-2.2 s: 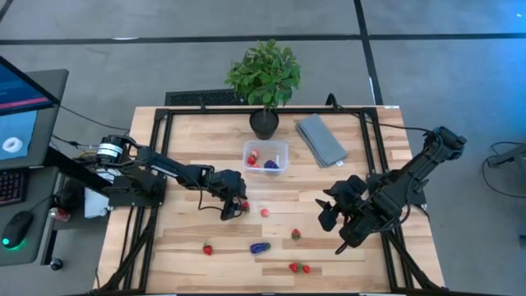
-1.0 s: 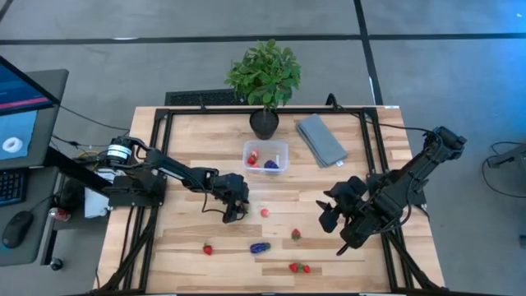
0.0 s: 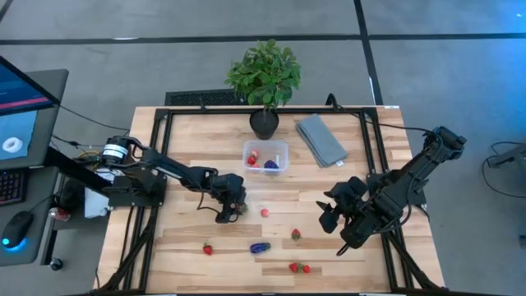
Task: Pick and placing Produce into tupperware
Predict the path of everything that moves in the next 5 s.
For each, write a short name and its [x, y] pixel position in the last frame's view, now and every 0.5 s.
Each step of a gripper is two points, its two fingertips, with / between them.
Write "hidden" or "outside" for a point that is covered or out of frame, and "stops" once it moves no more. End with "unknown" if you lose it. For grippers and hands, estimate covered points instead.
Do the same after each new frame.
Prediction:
red strawberry with green leaves: [242, 207] [242, 207] [241, 200] [243, 181] [246, 161] [257, 155] [266, 154] [265, 155] [261, 156] hidden [261, 158]
robot's left gripper: [241, 206]/[238, 215] [241, 205]/[239, 212] [243, 200]/[242, 207] [247, 176]/[247, 183] [248, 158]/[249, 165] [258, 152]/[260, 160] [268, 152]/[270, 159] [267, 150]/[270, 158] [268, 150]/[270, 160] [260, 145]/[262, 156] [239, 148]/[240, 160]
robot's right gripper: [317, 202]/[325, 193] [317, 202]/[325, 193] [317, 202]/[325, 193] [317, 202]/[324, 192] [316, 202]/[324, 192] [316, 201]/[324, 191] [316, 201]/[324, 192] [317, 201]/[324, 191] [316, 201]/[324, 191] [318, 203]/[326, 193] [319, 225]/[325, 216]

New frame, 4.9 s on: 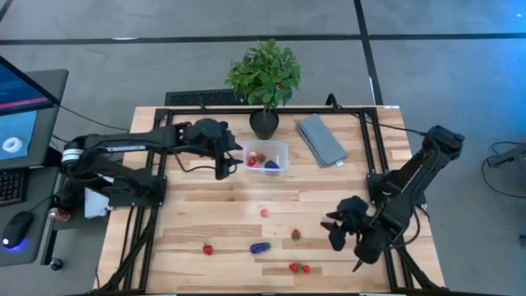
robot's left gripper: [243, 149]/[243, 161] [223, 146]/[225, 158] [209, 145]/[212, 157] [202, 146]/[204, 158] [192, 147]/[194, 159] [184, 145]/[187, 157] [183, 146]/[185, 158] stops
robot's right gripper: [320, 223]/[326, 215] [310, 229]/[315, 220] [299, 238]/[304, 226] [296, 239]/[302, 225] [294, 237]/[302, 224] [295, 233]/[303, 221] [292, 237]/[301, 225] [290, 240]/[302, 230] [294, 238]/[306, 229] stops

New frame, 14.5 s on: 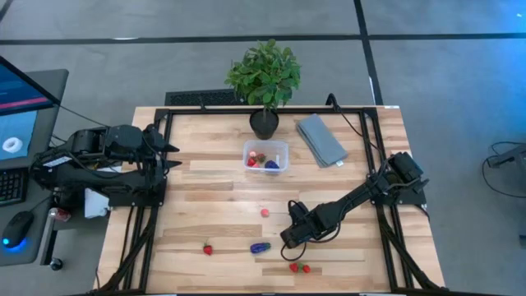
robot's right gripper: [294, 231]/[302, 226] [294, 232]/[302, 226] [294, 231]/[302, 226] [294, 231]/[301, 226] [294, 232]/[301, 227] [292, 232]/[299, 227] [287, 233]/[294, 228] [277, 229]/[284, 224] [270, 209]/[276, 204] [266, 170]/[271, 165] [268, 148]/[274, 144]

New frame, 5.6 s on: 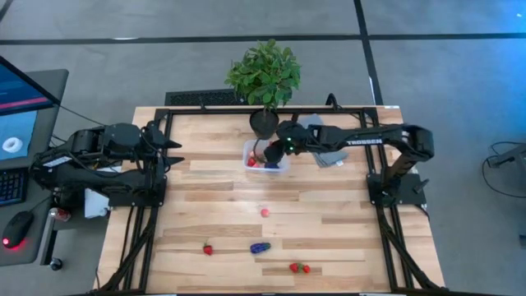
robot's left gripper: [183, 147]/[185, 158] [183, 147]/[185, 158] [183, 147]/[185, 158] [183, 147]/[185, 158] [192, 150]/[194, 161] [213, 162]/[213, 173] [225, 173]/[224, 185] [244, 191]/[242, 203] [262, 205]/[259, 216] stops
robot's right gripper: [267, 150]/[274, 145] [267, 161]/[272, 156] [264, 158]/[271, 153] [262, 160]/[270, 152] [277, 182]/[283, 171] [287, 203]/[292, 191] [305, 213]/[313, 202] [322, 220]/[331, 210] [334, 227]/[342, 217] stops

